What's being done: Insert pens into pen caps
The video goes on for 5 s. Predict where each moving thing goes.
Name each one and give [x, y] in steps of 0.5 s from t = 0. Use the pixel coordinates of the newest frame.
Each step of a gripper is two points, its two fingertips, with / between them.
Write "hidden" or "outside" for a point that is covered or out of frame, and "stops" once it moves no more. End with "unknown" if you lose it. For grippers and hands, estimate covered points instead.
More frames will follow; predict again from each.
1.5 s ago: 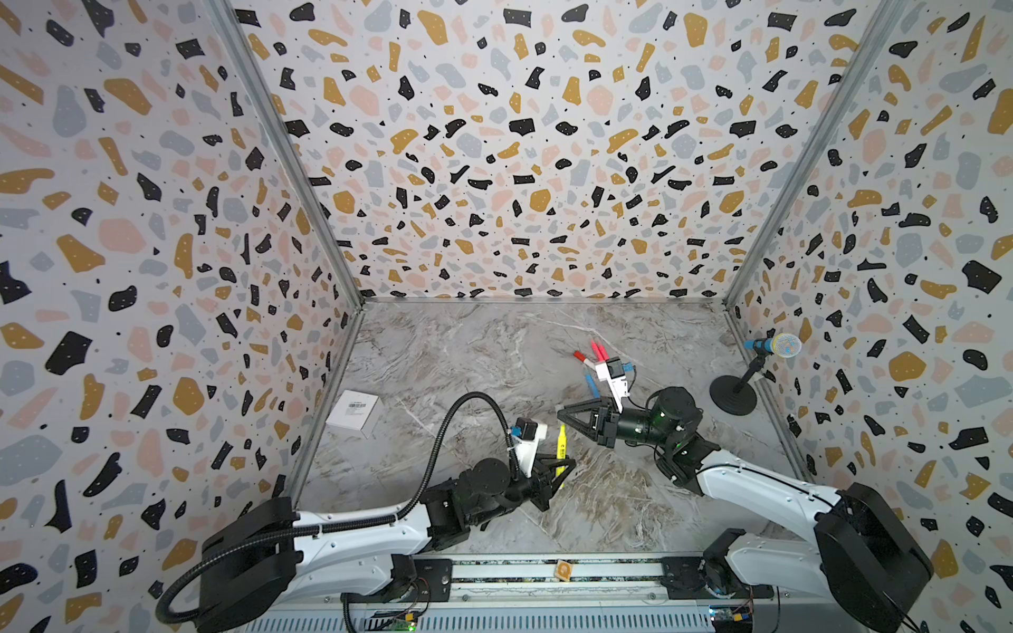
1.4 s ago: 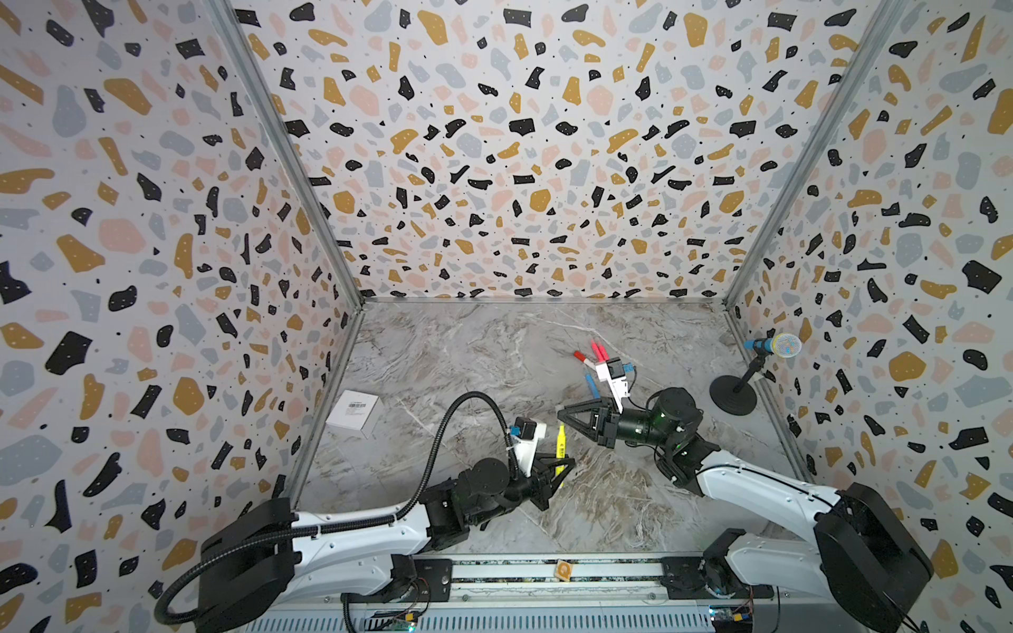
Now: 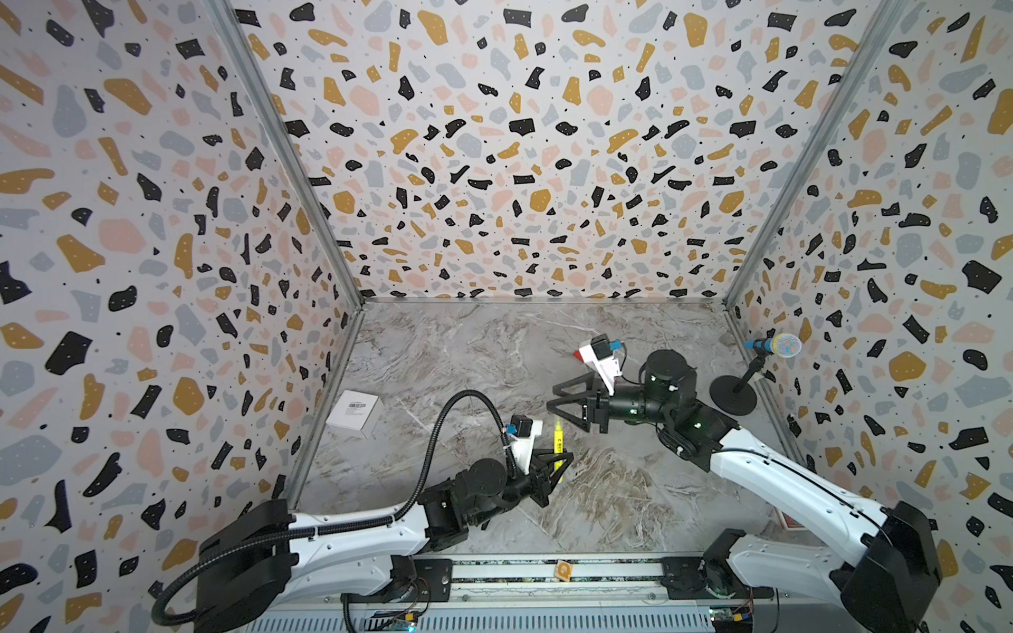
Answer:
yellow highlighter pen: [559, 445] [556, 457] [552, 468] [531, 435] [545, 428] [568, 428] [586, 427] stops
left gripper: [562, 453]/[573, 459] [559, 462]/[570, 470] [556, 472]/[567, 481] [533, 443]/[544, 447] [491, 428]/[511, 426] [443, 417]/[474, 409] [403, 409]/[436, 398] [382, 404]/[415, 392] [363, 403]/[397, 388] [356, 415]/[394, 392] [361, 399]/[407, 382]
right gripper: [554, 389]/[548, 407] [549, 411]/[548, 426] [544, 434]/[548, 446] [601, 386]/[585, 400] [628, 389]/[613, 405] [647, 404]/[640, 424] [669, 413]/[666, 435] [673, 401]/[692, 411] [674, 392]/[713, 392] [674, 389]/[714, 390] [670, 382]/[713, 382]

